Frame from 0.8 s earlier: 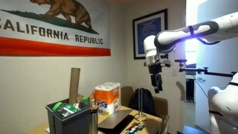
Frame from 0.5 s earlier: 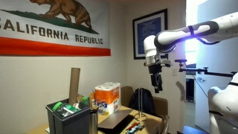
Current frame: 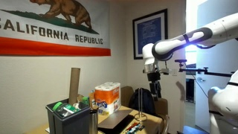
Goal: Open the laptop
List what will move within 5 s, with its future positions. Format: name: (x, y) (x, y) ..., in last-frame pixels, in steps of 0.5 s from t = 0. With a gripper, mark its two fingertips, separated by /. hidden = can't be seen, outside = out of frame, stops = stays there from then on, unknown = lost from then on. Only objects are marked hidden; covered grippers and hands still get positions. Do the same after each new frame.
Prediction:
grey laptop: (116, 121) (116, 121) (116, 121) (116, 121) (116, 121) (116, 121) (116, 121) (115, 120) (114, 119) (113, 117) (113, 117)
gripper: (159, 98)/(156, 101) (152, 114)/(148, 119) (142, 122)/(139, 129) (134, 125)/(130, 133) (127, 126)/outside (124, 124)/(120, 133) (122, 120)/(118, 129) (122, 118)/(117, 127) (116, 107)/(111, 115) (112, 98)/(107, 105) (111, 97)/(106, 104)

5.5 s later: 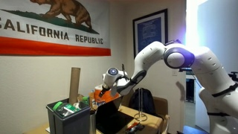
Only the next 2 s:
grey plastic bin: (68, 120) (68, 120) (68, 120) (65, 121) (62, 122)
clear jar with green lid: (66, 110) (66, 110) (66, 110) (63, 111) (61, 112)
gripper: (106, 89)/(101, 96) (101, 81)/(95, 87) (102, 84)/(96, 90) (97, 97)/(90, 104) (93, 120)/(86, 127)

